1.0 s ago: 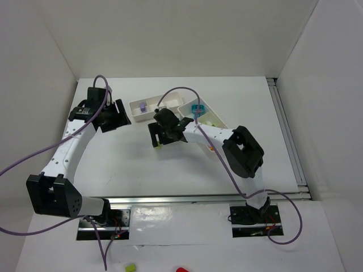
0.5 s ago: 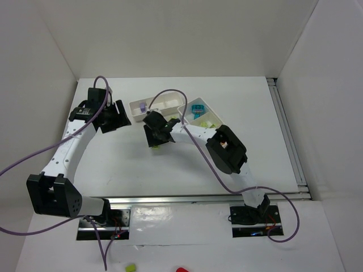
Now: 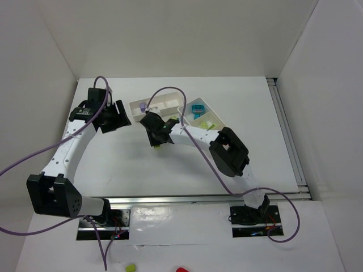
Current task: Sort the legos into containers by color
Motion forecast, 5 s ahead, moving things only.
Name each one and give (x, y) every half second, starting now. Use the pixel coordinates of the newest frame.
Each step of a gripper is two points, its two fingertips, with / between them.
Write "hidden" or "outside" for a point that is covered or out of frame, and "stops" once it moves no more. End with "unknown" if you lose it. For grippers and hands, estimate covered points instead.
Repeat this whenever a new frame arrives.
lime green lego brick: (157, 146) hidden (206, 126) hidden hidden hidden hidden (206, 126) stops
orange-yellow lego brick: hidden (170, 125) (170, 125) (170, 125) (170, 125) (169, 125) (168, 125) (173, 118) (169, 123) (167, 126) (166, 125)
robot's left gripper: (116, 128)/(129, 123) (116, 128)/(130, 123) (120, 128)/(134, 124) (119, 126)/(133, 121) (119, 126)/(132, 121) (119, 126)/(132, 121) (120, 126)/(135, 122) (147, 138)/(158, 132) (159, 131)/(166, 124) (163, 128)/(166, 124) (163, 126)/(165, 124)
robot's right gripper: (154, 142)/(159, 140) (187, 116)/(193, 116) (198, 115)/(212, 115) (163, 121)/(176, 119) (163, 122)/(176, 119) (167, 120)/(178, 118) (169, 120)/(175, 118) (176, 112)/(182, 112) (173, 117)/(179, 116) (168, 120)/(175, 119) (168, 119)/(175, 119)

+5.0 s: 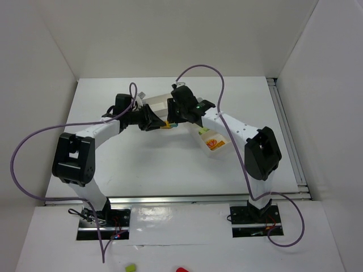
orange-yellow lego brick: (166, 125) (165, 128) (164, 127) (175, 118) (203, 126) (221, 138) stops
small teal lego brick: (174, 124) (183, 130) (183, 130) (183, 130) (183, 130) (183, 131) (184, 132) (186, 126) hidden (200, 114) (200, 114)
robot's left gripper: (163, 126)/(165, 124) (161, 129)/(164, 127) (159, 129)/(162, 127) (166, 118)/(168, 116) (204, 126)/(207, 126) (204, 125)/(214, 127) (170, 139)/(184, 147) (172, 129)/(184, 137) (178, 128)/(184, 133) (177, 128)/(181, 131) (191, 102)/(196, 104)
robot's right gripper: (168, 119)/(175, 119) (186, 113)/(192, 114) (201, 116)/(210, 117) (208, 112)/(220, 115) (242, 107)/(256, 114) (251, 109)/(264, 117) (245, 112)/(259, 119) (245, 112)/(258, 119) (241, 113)/(254, 120) (237, 112)/(250, 118) (237, 112)/(251, 119)

